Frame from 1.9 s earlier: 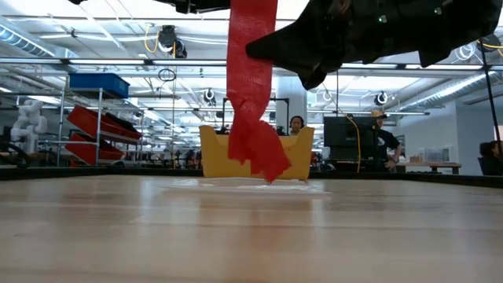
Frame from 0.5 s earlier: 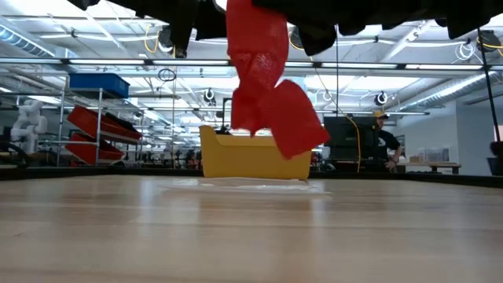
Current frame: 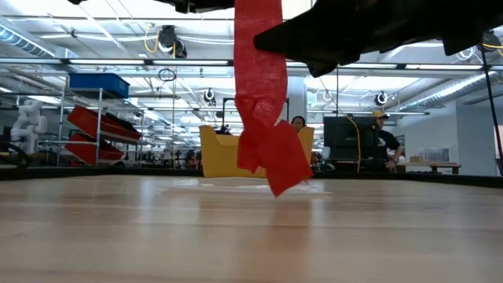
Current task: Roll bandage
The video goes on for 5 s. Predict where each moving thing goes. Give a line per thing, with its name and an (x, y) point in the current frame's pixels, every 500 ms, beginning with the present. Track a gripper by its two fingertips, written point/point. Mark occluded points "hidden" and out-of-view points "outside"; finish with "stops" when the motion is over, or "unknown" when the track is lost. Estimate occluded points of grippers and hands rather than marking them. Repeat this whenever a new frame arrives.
red bandage: (265, 79) (256, 75) (259, 75) (257, 73) (250, 69) (243, 67) (238, 65) (239, 65) (240, 59) (243, 52) (249, 46)
robot's left gripper: outside outside outside outside outside (239, 15)/(239, 14) (233, 37)/(233, 36) (230, 59)/(230, 58) (235, 65)/(235, 64) (238, 68)/(238, 67) (244, 54)/(244, 54)
robot's right gripper: (256, 44)/(256, 44) (251, 58)/(251, 58) (258, 73)/(258, 73) (256, 81)/(256, 81) (253, 92)/(253, 92) (249, 94)/(249, 94) (249, 83)/(249, 83) (253, 56)/(253, 56) (256, 21)/(256, 21) (250, 2)/(250, 2) (252, 28)/(252, 26)

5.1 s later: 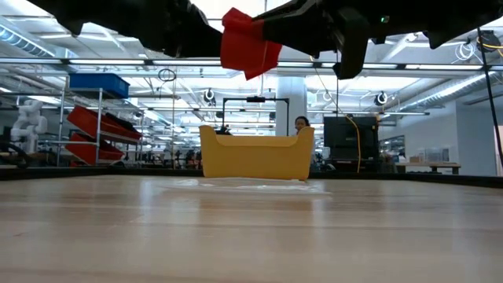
red bandage: (248, 44) (244, 40) (247, 39) (248, 37) (251, 44) (253, 45) (255, 37) (257, 37) (260, 48) (261, 52) (256, 28)
robot's left gripper: (245, 51)/(245, 51) (245, 45)/(245, 46) (244, 43)/(244, 44) (246, 41)/(246, 42) (247, 47)/(247, 48) (248, 47)/(248, 48) (248, 48)/(249, 48) (248, 42)/(248, 42) (251, 25)/(251, 26) (252, 18)/(252, 19) outside
robot's right gripper: (252, 29)/(251, 25) (257, 22)/(254, 15) outside (261, 1)/(262, 16) (256, 17)/(258, 30) (256, 32)/(257, 38) (258, 2)/(258, 2) (280, 33)/(280, 33) (292, 24)/(289, 27) (313, 18)/(295, 39) (308, 41)/(301, 55)

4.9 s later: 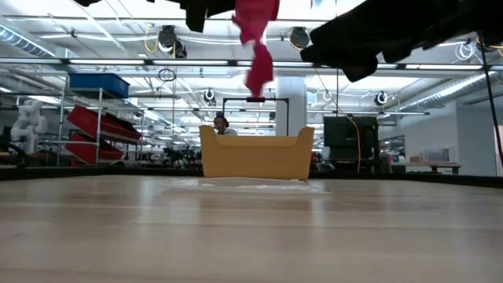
red bandage: (257, 31) (251, 16) (253, 16) (254, 16) (255, 16) (256, 21) (255, 25) (238, 22) (222, 25) (220, 46) (228, 67)
robot's right gripper: (310, 40)/(301, 55) (276, 44)/(268, 57) (279, 22)/(269, 35) (258, 21)/(249, 34) (258, 26)/(254, 31) (253, 63)/(253, 64) (270, 107)/(270, 107) (257, 54)/(250, 64) (231, 30)/(217, 47) (210, 58)/(210, 59) (210, 110)/(210, 110)

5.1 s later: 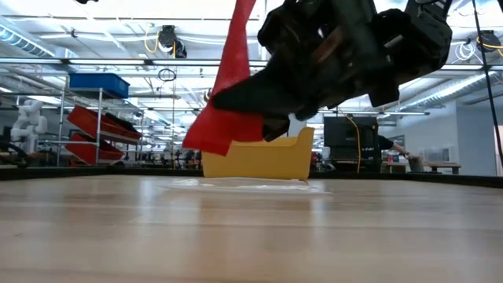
red bandage: (229, 71) (255, 51) (253, 47) (246, 59) (244, 71) (249, 65) (273, 35) (276, 31) (273, 29) (280, 38) (279, 51)
robot's left gripper: outside outside (247, 19)/(247, 19) (247, 16)/(248, 16) (248, 13)/(249, 14) (246, 26)/(247, 26) (250, 34)/(250, 34) (252, 39)/(252, 40) (251, 42)/(252, 43) (256, 25)/(256, 26) (259, 11)/(259, 11)
robot's right gripper: (215, 100)/(214, 101) (262, 83)/(241, 126) (289, 98)/(289, 109) (275, 65)/(278, 76) (235, 60)/(239, 71) (243, 44)/(243, 44) outside outside outside outside (267, 26)/(267, 26)

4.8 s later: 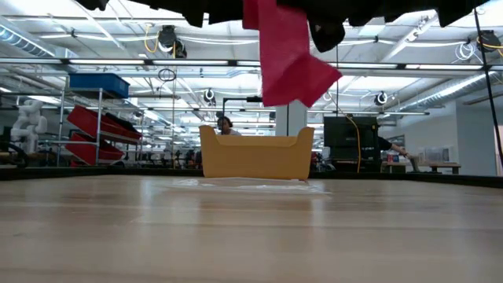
red bandage: (284, 44) (272, 61) (268, 60) (264, 59) (263, 57) (263, 67) (257, 63) (250, 56) (248, 44) (251, 35) (258, 30)
robot's left gripper: (258, 12)/(259, 12) (259, 2)/(259, 2) outside outside (255, 3)/(255, 2) (256, 7)/(256, 6) (255, 8)/(255, 8) (250, 7)/(250, 7) (240, 25)/(240, 25) (248, 46)/(248, 46) (256, 49)/(256, 49)
robot's right gripper: (277, 1)/(277, 1) (262, 40)/(262, 40) (257, 55)/(257, 55) (256, 66)/(256, 66) (263, 65)/(261, 74) (246, 84)/(245, 97) (240, 107)/(240, 108) (242, 110)/(242, 110) (253, 57)/(253, 57) (254, 18)/(254, 18) outside

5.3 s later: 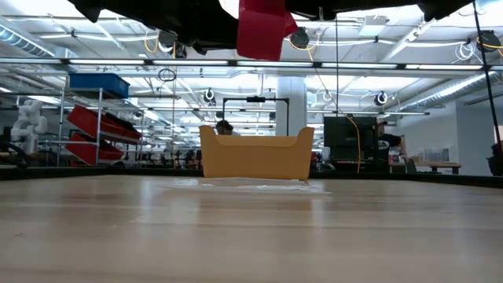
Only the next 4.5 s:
red bandage: (263, 28) (264, 25) (263, 28) (262, 28) (261, 37) (260, 43) (260, 44) (259, 42) (262, 37) (267, 28)
robot's left gripper: (260, 43)/(260, 43) (262, 38)/(262, 38) (261, 40)/(261, 41) (261, 36)/(261, 36) (261, 33)/(261, 34) (261, 30)/(261, 31) (260, 26)/(260, 27) (260, 29)/(260, 30) (261, 25)/(261, 26) (263, 0)/(263, 1)
robot's right gripper: outside outside outside (270, 12)/outside (274, 26)/(270, 15) (281, 31)/(276, 27) (293, 54)/(291, 58) (285, 54)/(283, 61) (277, 47)/(275, 51) (286, 91)/(286, 91)

